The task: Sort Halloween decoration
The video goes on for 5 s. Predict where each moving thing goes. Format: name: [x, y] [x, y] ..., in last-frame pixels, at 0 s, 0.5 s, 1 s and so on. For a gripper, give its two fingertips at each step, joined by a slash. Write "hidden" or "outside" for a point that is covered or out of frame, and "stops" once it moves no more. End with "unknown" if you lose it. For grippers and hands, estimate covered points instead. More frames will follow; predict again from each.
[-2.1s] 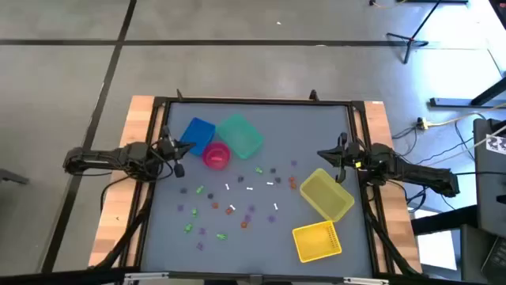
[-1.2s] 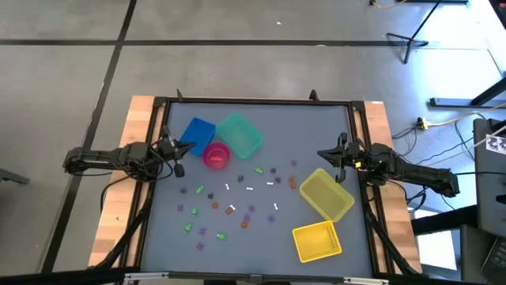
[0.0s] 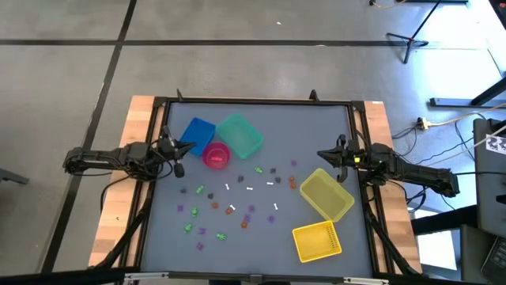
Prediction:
robot's right gripper: [317, 153]/[317, 153] [326, 146]/[326, 142] [327, 142]/[327, 133] [306, 142]/[309, 133] [291, 150]/[295, 140] [290, 159]/[294, 150] [291, 165]/[294, 156] [292, 167]/[295, 158] stops

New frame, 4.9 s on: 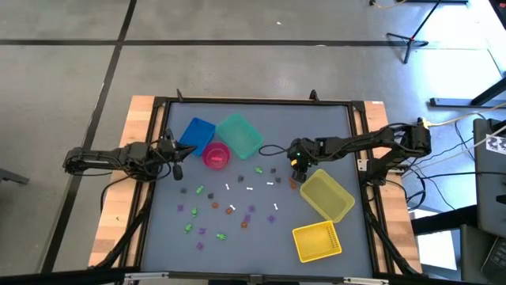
robot's left gripper: [198, 147]/[198, 147] [198, 147]/[198, 147] [198, 147]/[198, 147] [198, 147]/[198, 147] [198, 147]/[198, 148] [197, 144]/[198, 149] [202, 144]/[202, 151] [214, 145]/[215, 152] [215, 159]/[216, 165] [210, 177]/[212, 182] [200, 184]/[204, 188]
robot's right gripper: [293, 166]/[294, 161] [285, 163]/[287, 159] [283, 170]/[284, 165] [312, 190]/[313, 185] [319, 196]/[319, 189] [318, 195]/[319, 184] [314, 177]/[314, 166] [292, 161]/[290, 149] [293, 167]/[290, 156] [289, 167]/[286, 156] [288, 167]/[286, 155]

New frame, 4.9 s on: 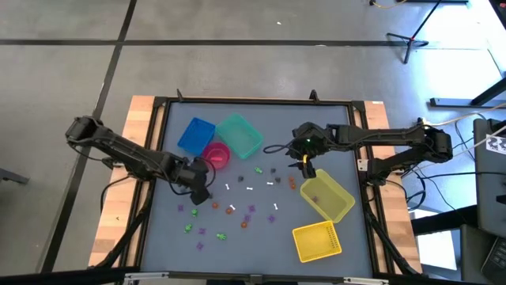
robot's left gripper: [201, 182]/[204, 187] [199, 187]/[202, 192] [198, 189]/[201, 194] [199, 191]/[200, 193] [201, 193]/[202, 194] [220, 175]/[220, 176] [221, 140]/[221, 141] [203, 127]/[204, 128] [193, 129]/[195, 131] stops

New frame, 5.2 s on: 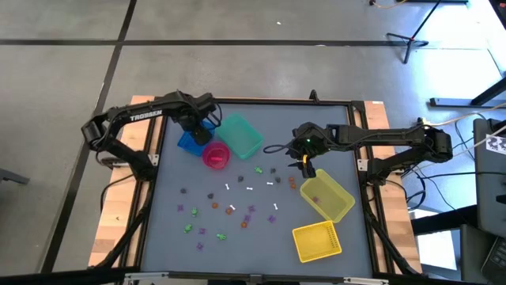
robot's left gripper: [193, 129]/[198, 134] [197, 150]/[201, 155] [201, 166]/[204, 172] [207, 195]/[207, 203] [211, 220]/[208, 227] [206, 229]/[203, 237] [205, 228]/[203, 236] [203, 230]/[201, 237] [208, 231]/[207, 238] [216, 234]/[214, 241] [216, 235]/[215, 243]

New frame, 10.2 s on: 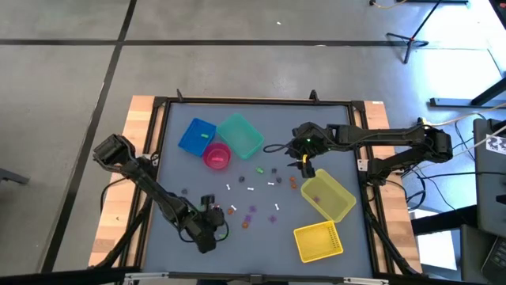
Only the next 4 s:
purple toy spider: hidden hidden hidden hidden [276, 176] [287, 179] [301, 184] [311, 188] [311, 188]
robot's left gripper: [223, 224]/[223, 224] [244, 201]/[244, 201] [266, 177]/[266, 177] [269, 181]/[269, 181] [276, 175]/[276, 175] [294, 180]/[294, 180] [314, 187]/[314, 187] [312, 186]/[312, 186] [311, 187]/[311, 191]
robot's right gripper: [288, 166]/[285, 155] [286, 165]/[284, 154] [278, 160]/[276, 149] [274, 158]/[273, 146] [267, 149]/[266, 137] [263, 135]/[263, 121] [263, 127]/[263, 112] stops

